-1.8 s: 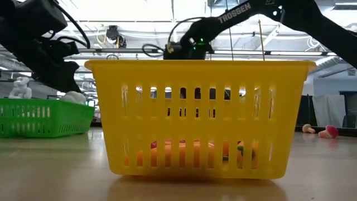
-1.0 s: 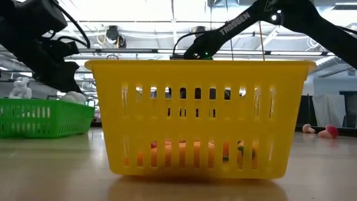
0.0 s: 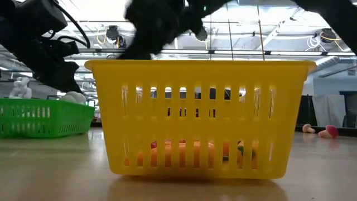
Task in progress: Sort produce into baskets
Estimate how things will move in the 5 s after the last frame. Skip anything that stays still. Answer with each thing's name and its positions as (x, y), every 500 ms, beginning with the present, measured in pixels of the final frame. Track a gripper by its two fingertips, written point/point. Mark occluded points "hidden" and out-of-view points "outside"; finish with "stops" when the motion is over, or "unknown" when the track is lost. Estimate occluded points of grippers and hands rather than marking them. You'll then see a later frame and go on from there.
robot's left gripper: (79, 95)/(83, 96) (81, 94)/(85, 95) (82, 92)/(86, 93) (86, 88)/(89, 89) (86, 88)/(89, 89) (86, 88)/(90, 89) (87, 88)/(90, 89) (87, 90)/(90, 90) (87, 90)/(90, 91) (110, 70)/(112, 69) (117, 68)/(118, 66)
robot's right gripper: (118, 61)/(118, 61) outside outside outside outside outside/(42, 15) (202, 51)/(198, 58) (259, 65)/(256, 68) (319, 101)/(311, 103) (327, 113)/(318, 115) (330, 120)/(320, 120)

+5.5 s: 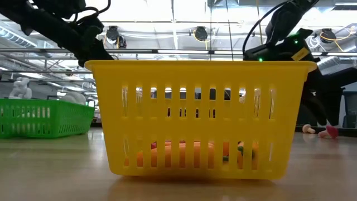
red-capped toy mushroom: (329, 132) (331, 132) (330, 132) (328, 132) (332, 133) (326, 132) (320, 132) (323, 132) (324, 132) hidden hidden
robot's left gripper: (117, 68)/(119, 66) (116, 70)/(117, 68) (116, 69)/(117, 67) (116, 69)/(117, 67) (115, 71)/(116, 69) (115, 71)/(117, 69) (115, 71)/(117, 69) (115, 71)/(116, 69) (113, 74)/(115, 72) stops
robot's right gripper: (337, 124)/(327, 124) (346, 134)/(336, 133) (325, 126)/(324, 126) (307, 117)/(307, 117) (323, 127)/(323, 124) outside (328, 132)/(324, 130) (324, 134)/(323, 131) (331, 136)/(332, 134) (305, 133)/(305, 133) (200, 89)/(200, 92)

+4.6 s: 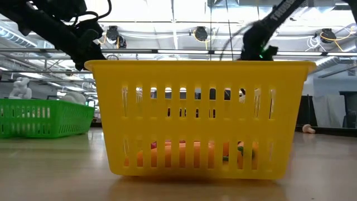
robot's left gripper: (113, 73)/(115, 71) (111, 76)/(113, 74) (101, 87)/(102, 85) (100, 88)/(101, 85) (99, 89)/(100, 86) (98, 89)/(99, 87) (92, 90)/(95, 89) (84, 107)/(87, 107) (68, 120)/(68, 121) (70, 121)/(69, 122) (71, 122)/(70, 123)
robot's right gripper: (291, 131)/(292, 130) (173, 68)/(173, 73) outside/(4, 1) outside outside outside/(17, 7) (169, 61)/(165, 66) (217, 50)/(214, 54) (242, 56)/(238, 60) (241, 54)/(237, 59) (238, 51)/(234, 56)

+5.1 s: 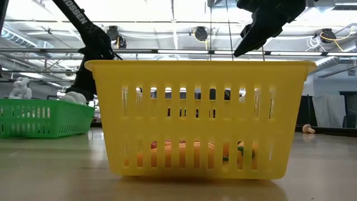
robot's left gripper: (70, 122)/(69, 123) (70, 123)/(68, 125) (67, 128)/(64, 129) (64, 130)/(61, 130) (72, 122)/(69, 122) (57, 120)/(52, 120) (55, 127)/(50, 129) (50, 126)/(44, 127) (38, 130)/(36, 130) (64, 117)/(63, 118) (74, 79)/(73, 78)
robot's right gripper: (238, 51)/(234, 56) (238, 51)/(234, 56) (237, 50)/(233, 55) (237, 50)/(233, 55) (237, 50)/(233, 55) (237, 49)/(234, 55) (237, 49)/(234, 54) (234, 45)/(231, 51) stops

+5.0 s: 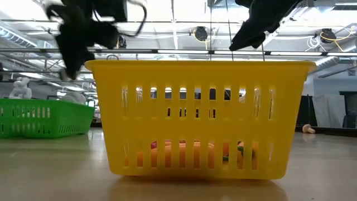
greyish toy mushroom: (68, 75) (1, 35) hidden hidden hidden hidden hidden hidden hidden hidden hidden
robot's left gripper: (74, 79)/(73, 78) outside outside outside outside (40, 36)/(15, 28) (76, 42)/(70, 39) (94, 47)/(91, 45) (101, 50)/(99, 47) stops
robot's right gripper: (232, 44)/(230, 50) (217, 62)/(213, 68) (200, 91)/(199, 92) (198, 91)/(198, 92) (198, 92)/(198, 93) (192, 114)/(192, 113) (193, 120)/(194, 119) (191, 136)/(192, 134) (181, 124)/(182, 123) (177, 122)/(178, 121) (177, 122)/(178, 122)

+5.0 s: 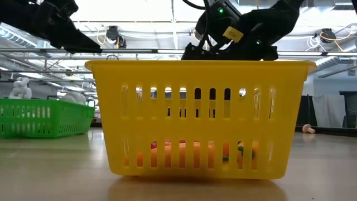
robot's left gripper: (102, 51)/(100, 48) (102, 51)/(99, 47) (102, 51)/(99, 48) (102, 52)/(99, 49) (102, 52)/(99, 49) (102, 53)/(98, 50) (101, 53)/(98, 50) (101, 57)/(100, 54) stops
robot's right gripper: (177, 122)/(178, 122) (173, 118)/(174, 117) (163, 107)/(169, 108) (166, 124)/(173, 125) (172, 136)/(176, 135) (174, 136)/(175, 136) (98, 59)/(102, 62) outside outside outside outside

